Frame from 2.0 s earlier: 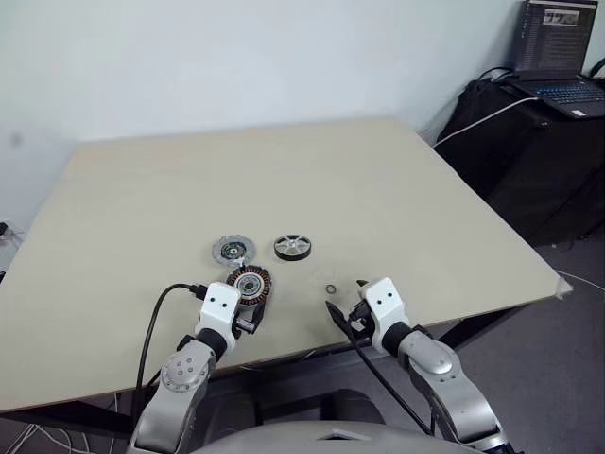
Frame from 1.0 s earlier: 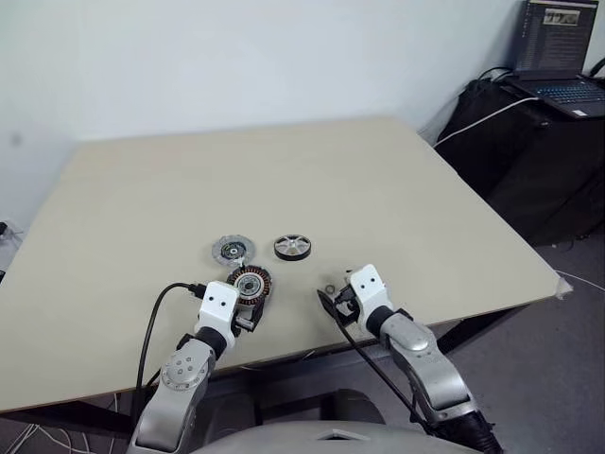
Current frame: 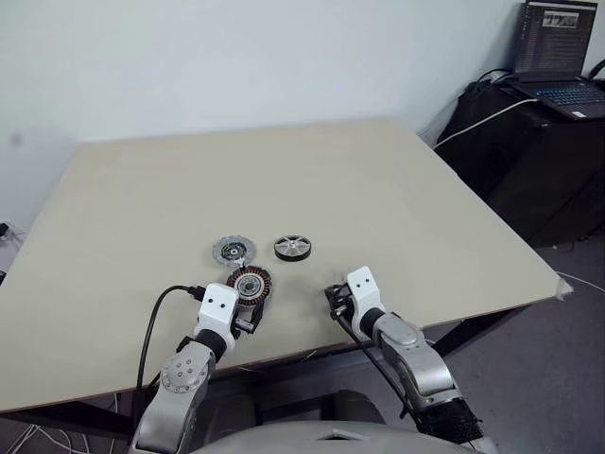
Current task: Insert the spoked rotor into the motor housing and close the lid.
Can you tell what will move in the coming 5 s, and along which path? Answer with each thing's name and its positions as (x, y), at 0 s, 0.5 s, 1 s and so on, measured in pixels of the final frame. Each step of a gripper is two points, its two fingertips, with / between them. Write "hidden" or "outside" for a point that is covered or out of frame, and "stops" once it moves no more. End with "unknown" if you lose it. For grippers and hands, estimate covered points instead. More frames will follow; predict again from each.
small metal ring: (331, 288) (297, 266) (267, 267) (247, 279) (244, 285) (243, 286) hidden hidden (244, 286) stops
left gripper: (231, 280)/(265, 296) (223, 284)/(255, 300) (212, 297)/(247, 308) (216, 303)/(251, 315) (220, 306)/(254, 319) (219, 311)/(253, 324) (219, 314)/(252, 326) (219, 311)/(252, 323) (218, 305)/(253, 316) stops
right gripper: (325, 290)/(334, 286) (292, 268)/(301, 263) (263, 270)/(270, 264) (244, 281)/(251, 276) (240, 288)/(247, 280) (235, 285)/(243, 275) (232, 278)/(239, 272) (236, 284)/(242, 278) (245, 278)/(251, 272) (241, 283)/(247, 277) (245, 287)/(251, 281)

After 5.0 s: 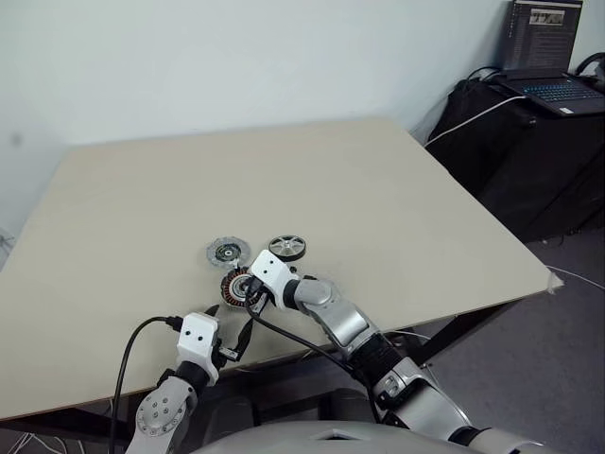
small metal ring: (244, 286) (244, 286) (244, 286) (244, 286) (244, 286) (244, 286) (253, 288) (265, 292) (275, 297) (273, 298) (269, 299)
motor housing with copper coils: (243, 288) (243, 288) (243, 288) (243, 288) (243, 288) (243, 288) (253, 291) (265, 294) (275, 299) (273, 301) (269, 301)
round grey lid: (228, 253) (228, 253) (228, 253) (228, 253) (228, 253) (228, 253) (239, 252) (253, 252) (265, 255) (264, 257) (263, 260)
spoked rotor: (287, 248) (287, 248) (287, 248) (287, 248) (287, 248) (287, 248) (291, 248) (297, 249) stops
left gripper: (219, 305)/(254, 316) (222, 302)/(256, 315) (224, 300)/(257, 313) (218, 306)/(253, 319) (217, 310)/(253, 323) (216, 314)/(251, 327) (217, 315)/(252, 329) (219, 317)/(253, 331) (221, 317)/(254, 331) stops
right gripper: (245, 287)/(251, 281) (245, 286)/(251, 280) (246, 286)/(251, 280) (254, 294)/(257, 287) (253, 299)/(256, 287) (253, 305)/(256, 288) (266, 308)/(268, 287) (280, 312)/(281, 287) (292, 317)/(291, 290) (286, 316)/(286, 293) (273, 302)/(274, 289)

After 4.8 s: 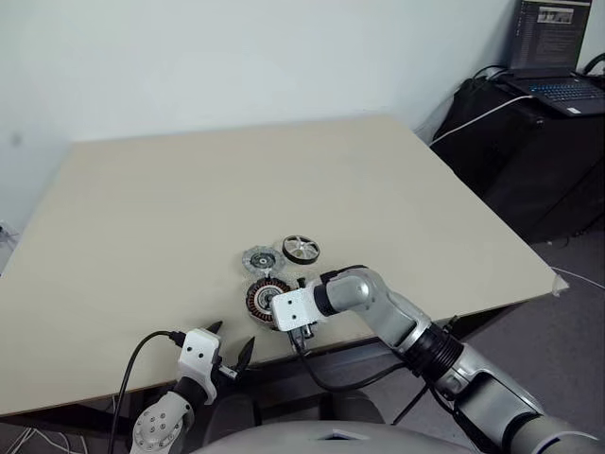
left gripper: (223, 321)/(255, 336) (223, 321)/(255, 336) (231, 315)/(263, 332) (234, 312)/(266, 331) (234, 315)/(267, 334) (235, 313)/(267, 331) (235, 312)/(268, 330) (235, 311)/(268, 329) (234, 314)/(266, 332) (232, 312)/(264, 331) (230, 310)/(262, 329)
right gripper: (278, 313)/(278, 296) (267, 287)/(268, 279) (267, 297)/(269, 289) (260, 289)/(262, 282) (270, 296)/(272, 289) (273, 256)/(277, 250) (298, 237)/(301, 232) (329, 228)/(329, 222) (309, 245)/(304, 233) (304, 250)/(300, 237) (302, 248)/(300, 238)

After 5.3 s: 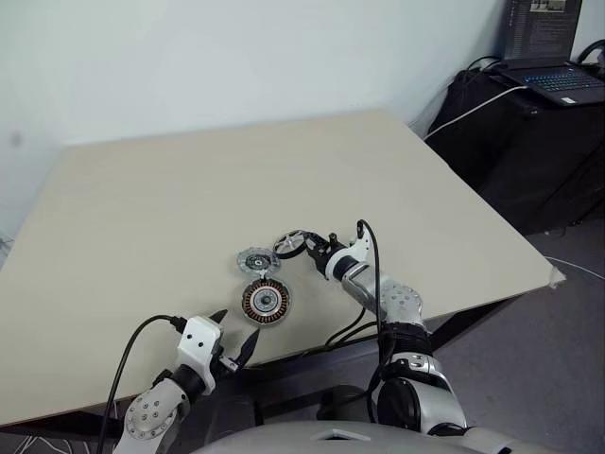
spoked rotor: (290, 244) (288, 244) (299, 240) (294, 236) (267, 274) (256, 283) (251, 297) (248, 305) stops
right gripper: (303, 242)/(303, 234) (302, 241)/(302, 235) (306, 233)/(308, 226) (300, 229)/(302, 222) (268, 265)/(271, 259) (256, 276)/(257, 270) (250, 287)/(251, 281) (250, 293)/(255, 282) (250, 297)/(265, 279) (239, 307)/(261, 283) (246, 299)/(254, 289)

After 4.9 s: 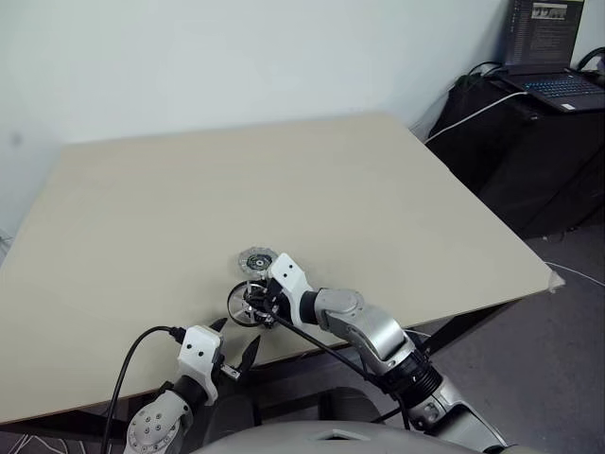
spoked rotor: (249, 305) (254, 285) (261, 261) (268, 253) (264, 262) (263, 260) (255, 263) (250, 266) (243, 270) (244, 268) (253, 265)
left gripper: (228, 318)/(261, 335) (230, 306)/(261, 315) (232, 291)/(260, 290) (237, 281)/(257, 275) (240, 279)/(261, 274) (235, 279)/(254, 274) (238, 276)/(252, 272) (238, 275)/(245, 272) (231, 277)/(237, 275) (233, 274)/(238, 274) (243, 272)/(248, 274)
right gripper: (246, 300)/(257, 288) (253, 281)/(260, 273) (263, 259)/(267, 252) (269, 249)/(274, 245) (265, 258)/(270, 254) (263, 255)/(269, 251) (257, 260)/(261, 255) (257, 256)/(265, 250) (261, 247)/(272, 241) (267, 244)/(280, 239) (279, 246)/(294, 242)

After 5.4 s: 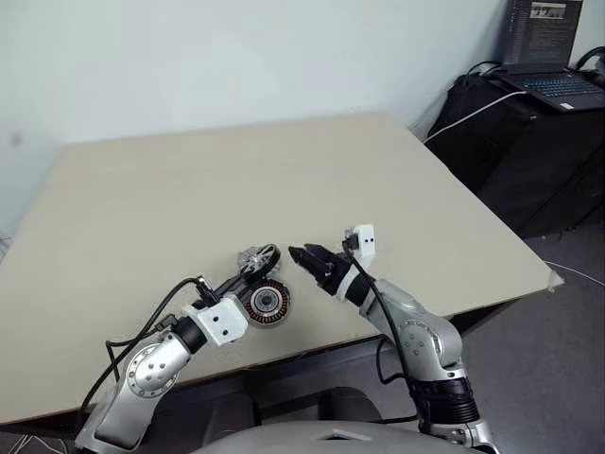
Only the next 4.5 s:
spoked rotor: (261, 263) (259, 267) (257, 271) (258, 273) (257, 268) (261, 269) (272, 266) (278, 268) (255, 283) (242, 288)
left gripper: (251, 270)/(256, 274) (251, 276)/(255, 280) (251, 278)/(255, 283) (253, 279)/(257, 284) (253, 281)/(257, 285) (249, 273)/(262, 295) (240, 258)/(262, 290) (187, 268)/(228, 277) (191, 290)/(203, 290) (200, 289)/(213, 289)
right gripper: (288, 248)/(304, 244) (284, 262)/(293, 259) (278, 266)/(282, 263) (269, 266)/(272, 261) (268, 263)/(270, 257) (269, 260)/(272, 255) (271, 259)/(274, 253) (270, 263)/(273, 257) (247, 278)/(249, 272) (233, 285)/(235, 279)

